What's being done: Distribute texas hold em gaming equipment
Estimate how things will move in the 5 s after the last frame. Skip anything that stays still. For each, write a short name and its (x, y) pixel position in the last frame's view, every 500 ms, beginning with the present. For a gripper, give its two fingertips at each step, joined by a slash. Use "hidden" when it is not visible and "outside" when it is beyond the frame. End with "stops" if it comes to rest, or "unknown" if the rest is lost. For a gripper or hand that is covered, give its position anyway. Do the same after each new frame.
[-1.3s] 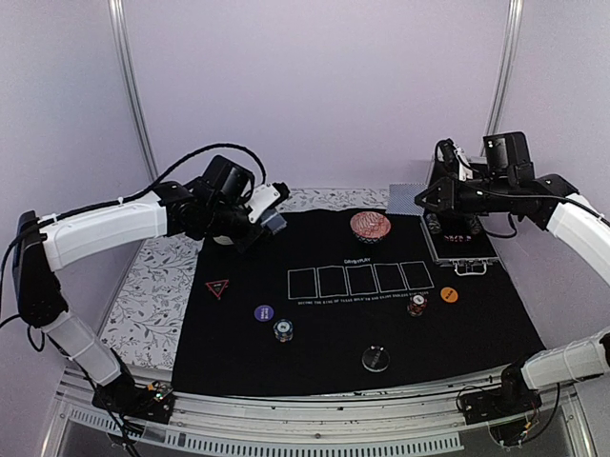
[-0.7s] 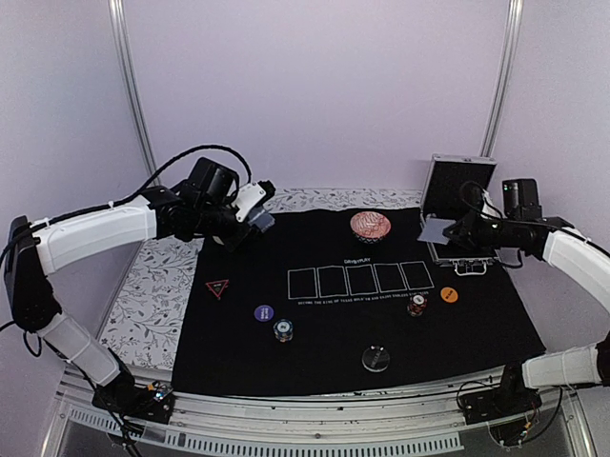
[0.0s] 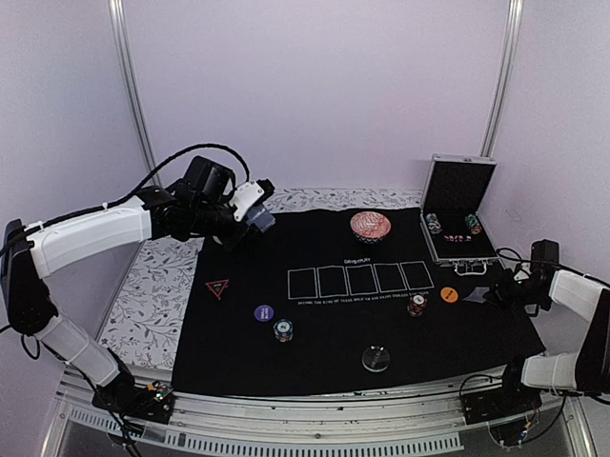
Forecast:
blue-backed card deck: (260, 219) (263, 224) (265, 229) (268, 234) (269, 237) (268, 238) (266, 236) (263, 232) stops
blue-backed playing card: hidden hidden hidden hidden (269, 235) (273, 233) (297, 220) (286, 243) (265, 272) (253, 282) (250, 286)
left gripper: (265, 210)/(259, 229) (268, 215)/(261, 235) (270, 219)/(263, 241) (273, 224)/(265, 247) (273, 227)/(265, 251) (272, 228)/(264, 251) (270, 226)/(263, 249) (268, 223)/(261, 245) stops
right gripper: (483, 294)/(483, 297) (417, 267)/(417, 272) (350, 239)/(352, 247) (283, 211)/(286, 222) (272, 226)/(273, 233) (276, 229)/(277, 233) (302, 212)/(303, 215) (292, 235)/(292, 238) (269, 262)/(273, 268) (253, 264)/(267, 280) (276, 232)/(294, 249)

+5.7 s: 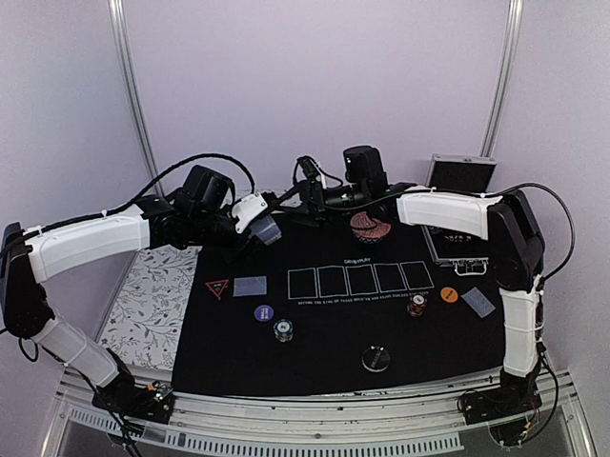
blue-backed playing card: hidden hidden (268, 228) (272, 227) (293, 212) (409, 210) (474, 261) (481, 288) (478, 297) stops
right gripper: (271, 206)/(280, 215) (271, 214)/(276, 221) (271, 223)/(272, 227) (276, 221)/(277, 225) (299, 203)/(300, 207) (416, 205)/(416, 208) (482, 259)/(482, 262) (488, 287)/(488, 290) (486, 288)/(492, 300) (461, 251)/(474, 273) (362, 211)/(375, 226)

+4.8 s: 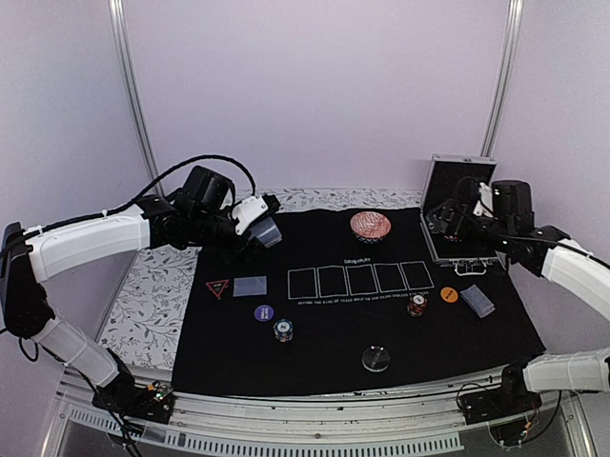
blue-backed card deck: (265, 231) (266, 232) (266, 234) (266, 235) (265, 233) (264, 231) (260, 225) (258, 221) stops
blue-backed playing card: hidden hidden hidden (271, 229) (283, 219) (291, 214) (271, 236) (252, 259) (244, 276) (250, 280) (251, 280)
left gripper: (270, 223)/(263, 246) (271, 224)/(264, 247) (271, 225)/(263, 248) (270, 225)/(263, 248) (269, 224)/(262, 247) (268, 222)/(262, 245) (265, 216)/(258, 238) (262, 212)/(255, 234) stops
right gripper: (428, 214)/(443, 233) (277, 208)/(286, 217) (270, 221)/(274, 228) (273, 225)/(274, 230) (289, 212)/(290, 217) (299, 206)/(300, 209) (279, 231)/(280, 235) (261, 257)/(262, 259) (252, 275)/(253, 278) (258, 278)/(259, 281) (258, 276)/(261, 280)

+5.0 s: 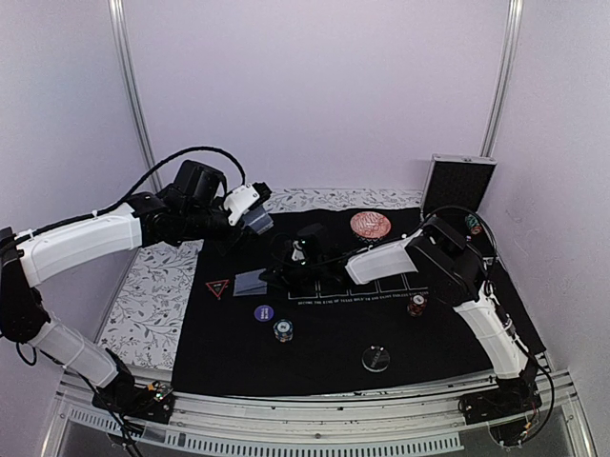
blue-backed card deck: (257, 220) (257, 219) (255, 218) (253, 216) (254, 216) (257, 221) (256, 225) (256, 228) (256, 231) stops
left gripper: (261, 210)/(254, 232) (261, 210)/(254, 232) (259, 208)/(252, 230) (257, 206)/(250, 228) (256, 206)/(252, 230) (257, 209)/(256, 236) (258, 213)/(255, 240) (258, 216)/(254, 243) (258, 218)/(254, 246) (259, 221)/(255, 249) (260, 223)/(255, 250)
right gripper: (258, 276)/(260, 280) (254, 272)/(265, 283) (251, 267)/(269, 284) (256, 256)/(277, 275) (276, 214)/(289, 227) (277, 184)/(280, 189) (259, 209)/(260, 214) (256, 220)/(257, 225) stops

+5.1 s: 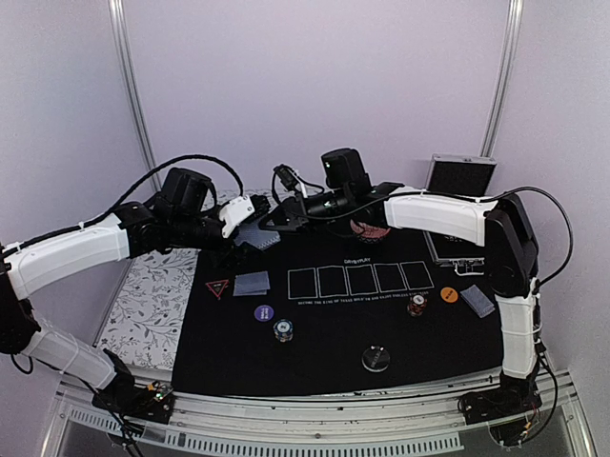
blue-backed card deck: (257, 235) (257, 233) (257, 231) (257, 232) (257, 232) (257, 232) (255, 229) (242, 213) (233, 204) stops
blue-backed court card: (256, 233) (256, 231) (257, 229) (260, 227) (265, 225) (276, 221) (313, 192) hidden hidden hidden hidden
left gripper: (260, 223)/(255, 250) (260, 222)/(255, 248) (259, 221)/(254, 247) (259, 221)/(254, 247) (259, 221)/(254, 246) (259, 221)/(254, 246) (259, 218)/(252, 242) (244, 203)/(240, 226) (234, 194)/(233, 218) stops
right gripper: (258, 224)/(259, 228) (270, 220)/(272, 226) (276, 219)/(278, 225) (270, 223)/(272, 228) (269, 224)/(270, 228) (280, 218)/(281, 222) (316, 189)/(317, 192) (309, 226)/(312, 228) (297, 272)/(301, 274) (296, 289)/(300, 291) (295, 293)/(299, 295)

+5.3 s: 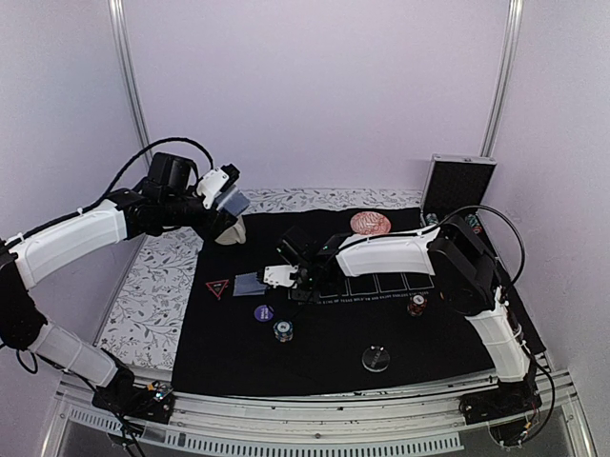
right gripper: (295, 293)/(299, 295) (294, 296)/(304, 299) (290, 288)/(306, 293) (285, 278)/(300, 281) (285, 292)/(296, 293) (289, 296)/(300, 295) (291, 293)/(303, 294) (294, 286)/(307, 288) (315, 279)/(323, 281) stops

